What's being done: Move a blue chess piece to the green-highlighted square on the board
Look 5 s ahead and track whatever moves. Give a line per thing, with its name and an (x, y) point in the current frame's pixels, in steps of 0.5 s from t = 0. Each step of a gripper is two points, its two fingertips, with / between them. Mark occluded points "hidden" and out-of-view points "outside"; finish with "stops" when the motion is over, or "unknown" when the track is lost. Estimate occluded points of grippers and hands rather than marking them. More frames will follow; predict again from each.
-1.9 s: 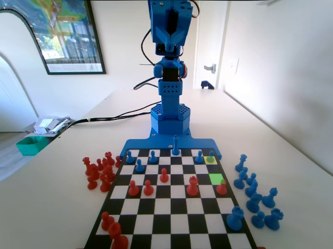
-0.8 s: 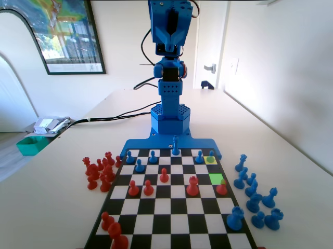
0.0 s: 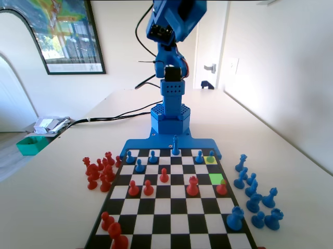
gripper: (180, 54)/(180, 54) (191, 102)/(191, 102) (210, 142)/(210, 142) (212, 155)/(213, 152) (217, 157)/(218, 154) (212, 161)/(213, 158) (212, 162)/(213, 159) (211, 165)/(212, 162) (209, 167)/(210, 164) (209, 168)/(210, 166) (209, 168)/(209, 167)

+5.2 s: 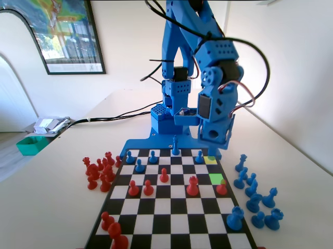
blue pawn: (212, 155) (219, 160) (217, 172) (217, 174) stops
gripper: (210, 166)/(210, 165) (218, 172)/(218, 172) (215, 185)/(216, 184) (215, 188)/(216, 187) (215, 188)/(216, 186) (216, 191)/(220, 186) (218, 173)/(219, 173) (217, 139)/(217, 139) (175, 91)/(175, 91) (167, 77)/(167, 77) (166, 74)/(166, 74)

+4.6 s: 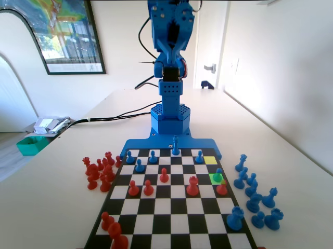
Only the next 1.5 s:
gripper: (167, 79)/(167, 79) (166, 72)/(166, 72) (167, 66)/(167, 66) (167, 66)/(167, 66)

